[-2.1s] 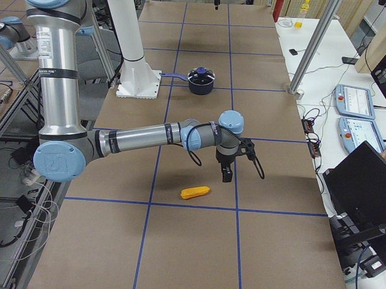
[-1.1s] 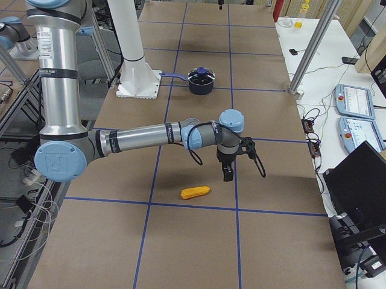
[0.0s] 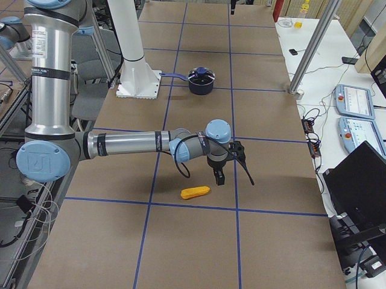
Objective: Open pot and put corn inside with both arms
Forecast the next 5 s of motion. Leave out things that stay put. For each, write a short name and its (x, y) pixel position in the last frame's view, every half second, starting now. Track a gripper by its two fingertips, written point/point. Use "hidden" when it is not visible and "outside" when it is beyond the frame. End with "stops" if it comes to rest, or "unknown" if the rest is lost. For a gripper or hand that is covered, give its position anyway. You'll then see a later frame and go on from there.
yellow corn cob: (195, 193) (195, 193) (195, 193) (195, 193) (195, 193) (195, 193) (195, 193) (195, 193) (197, 191) (201, 185) (206, 179)
robot's left gripper: (231, 10)/(231, 15) (229, 19)/(230, 25) (224, 30)/(225, 37) (218, 38)/(219, 46) (214, 44)/(214, 52) (214, 44)/(214, 52) (214, 44)/(214, 52) (214, 44)/(214, 52) (214, 44)/(214, 52) (214, 44)/(214, 52) (212, 50)/(213, 58)
robot's right gripper: (214, 164)/(219, 182) (210, 166)/(215, 184) (204, 169)/(209, 186) (198, 173)/(204, 190) (196, 177)/(203, 194) (192, 184)/(199, 200) (191, 185)/(198, 200) (191, 188)/(197, 199) (193, 189)/(197, 195) (198, 184)/(202, 189) (206, 175)/(209, 180)

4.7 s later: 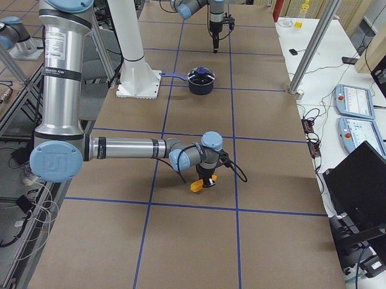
yellow corn cob: (203, 183) (208, 175) (212, 168) (214, 165) (214, 165) (215, 164) (215, 163) (216, 143) (215, 122) (210, 97) (205, 76)
glass lid with blue knob: (201, 75) (201, 75) (201, 75) (201, 75) (202, 75) (202, 74) (203, 74) (205, 70) (207, 67) hidden hidden
robot's left gripper: (214, 46)/(214, 54) (210, 53)/(210, 62) (208, 62)/(207, 70) (205, 65)/(204, 74) (202, 68)/(200, 76) (200, 69)/(199, 76) (201, 69)/(200, 75) (204, 66)/(203, 72) (208, 58)/(207, 63) (212, 48)/(211, 52) (215, 43)/(212, 48)
robot's right gripper: (201, 180)/(205, 186) (208, 170)/(211, 175) (211, 164)/(214, 169) (212, 162)/(215, 168) (212, 163)/(215, 168) (212, 163)/(215, 168) (213, 161)/(217, 166) (216, 149)/(219, 154) (214, 118)/(216, 123) (209, 92)/(211, 97) (204, 74)/(205, 79)

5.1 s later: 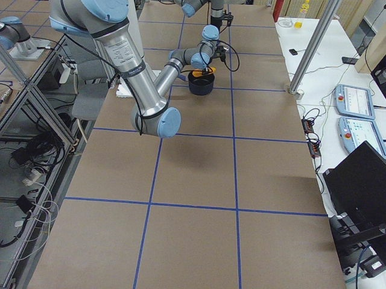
yellow corn cob: (203, 72) (202, 79) (201, 85) (201, 86) (201, 86) (201, 86) hidden hidden hidden hidden (201, 86)
robot's left gripper: (215, 41)/(213, 46) (217, 36)/(214, 41) (215, 30)/(212, 34) (214, 33)/(212, 37) (214, 36)/(211, 39) (219, 26)/(216, 31) (222, 7)/(220, 12) (220, 1)/(218, 6) (218, 0)/(216, 6) stops
robot's right gripper: (203, 71)/(204, 75) (199, 65)/(201, 74) (198, 62)/(201, 74) (204, 62)/(207, 75) (206, 63)/(209, 76) (211, 66)/(215, 78) (225, 73)/(229, 86) (235, 93)/(238, 106) (237, 127)/(241, 142) (226, 153)/(228, 171) (212, 169)/(212, 189)

